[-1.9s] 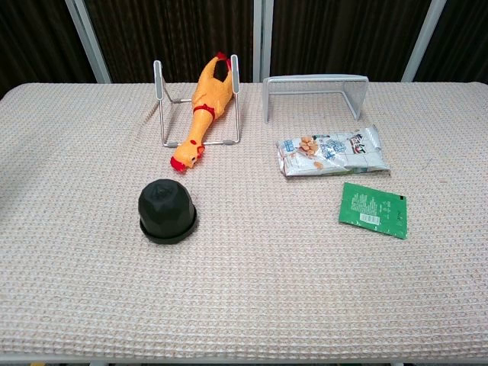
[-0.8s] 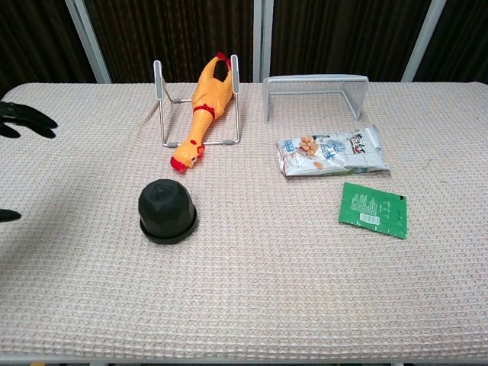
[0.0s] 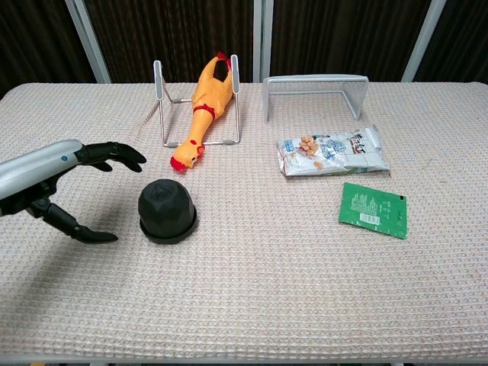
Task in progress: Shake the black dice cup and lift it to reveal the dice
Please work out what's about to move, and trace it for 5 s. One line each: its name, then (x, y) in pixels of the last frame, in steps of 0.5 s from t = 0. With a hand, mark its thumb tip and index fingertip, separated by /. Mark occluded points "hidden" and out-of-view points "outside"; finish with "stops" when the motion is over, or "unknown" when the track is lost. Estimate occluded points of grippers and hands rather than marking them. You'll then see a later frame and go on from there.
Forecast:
black dice cup: (166, 208) (166, 208) (166, 208) (166, 208) (166, 208) (166, 208) (167, 206) (162, 187) (109, 78) (78, 75) hidden
black round dice tray: (168, 220) (168, 220) (168, 220) (168, 220) (168, 220) (168, 220) (169, 218) (165, 199) (113, 95) (83, 92) hidden
silver and black robot hand: (117, 239)/(146, 161) (141, 250)/(169, 176) (152, 247)/(178, 176) (160, 246)/(184, 177) (163, 245)/(187, 178) (164, 247)/(189, 180) (166, 243)/(189, 184) (163, 224)/(180, 164) (114, 121)/(128, 53) (82, 116)/(91, 49) outside

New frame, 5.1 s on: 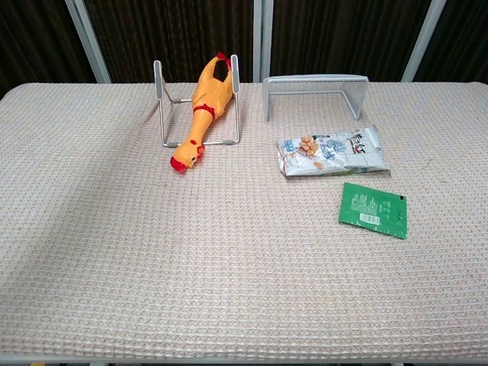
black dice cup: hidden (87, 119) (136, 66) (147, 31) (202, 74) (87, 38) (183, 95) (87, 56) (126, 136) (145, 170) (146, 174)
black round dice tray: hidden (90, 134) (140, 82) (149, 49) (207, 95) (89, 52) (188, 114) (90, 69) (131, 149) (149, 182) (150, 186)
silver and black robot hand: outside (86, 156)/(101, 93) (137, 112)/(152, 39) (152, 77)/(160, 7) (201, 127)/(219, 40) (95, 75)/(98, 15) (182, 144)/(195, 61) (94, 91)/(95, 30) (130, 175)/(140, 109) (150, 206)/(158, 146) (150, 208)/(157, 152)

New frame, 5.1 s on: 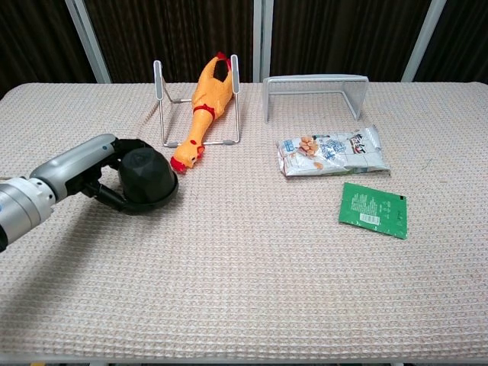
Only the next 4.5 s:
black dice cup: (146, 175) (151, 185) (150, 189) (150, 189) (149, 179) (142, 158) (118, 131) (124, 146) (120, 156) (120, 156)
black round dice tray: (150, 187) (154, 196) (153, 201) (153, 201) (155, 200) stops
silver and black robot hand: (150, 208)/(157, 153) (154, 218)/(164, 161) (155, 221)/(169, 159) (154, 215)/(170, 159) (152, 198)/(168, 149) (145, 173)/(159, 126) (121, 143)/(126, 94) (88, 134)/(87, 66) (37, 93)/(25, 14) outside

